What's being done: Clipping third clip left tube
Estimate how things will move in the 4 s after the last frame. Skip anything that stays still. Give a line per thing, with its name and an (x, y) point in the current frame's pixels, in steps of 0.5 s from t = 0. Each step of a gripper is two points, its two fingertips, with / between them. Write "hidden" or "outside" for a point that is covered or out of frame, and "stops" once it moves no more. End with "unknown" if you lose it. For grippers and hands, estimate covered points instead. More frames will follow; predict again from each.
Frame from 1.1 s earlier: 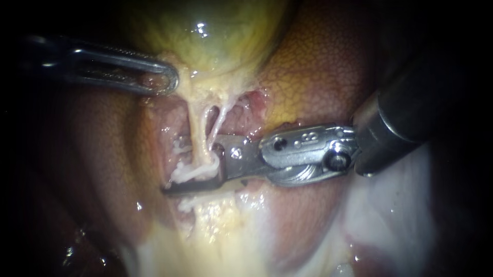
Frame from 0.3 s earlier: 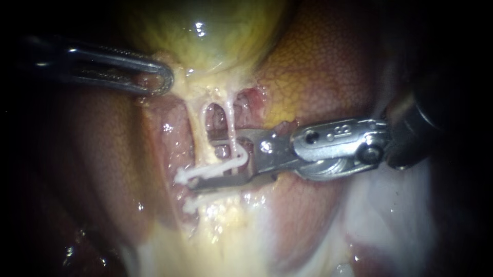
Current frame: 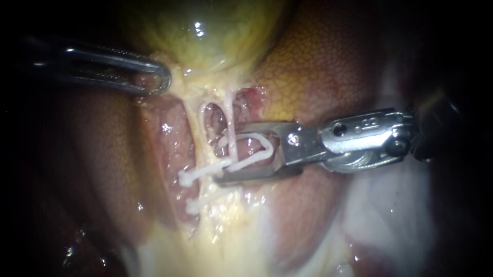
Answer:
white surgical clip: (246, 153) (260, 149) (260, 151) (241, 156) (233, 156) (218, 156) (200, 149) (192, 137) (191, 128)
right gripper: (223, 132)/(215, 180) (236, 125)/(225, 174) (234, 125)/(224, 175) (218, 133)/(211, 186) (210, 134)/(204, 185) (194, 135)/(189, 185) (170, 129)/(173, 180) (159, 121)/(163, 162) (158, 115)/(159, 145)

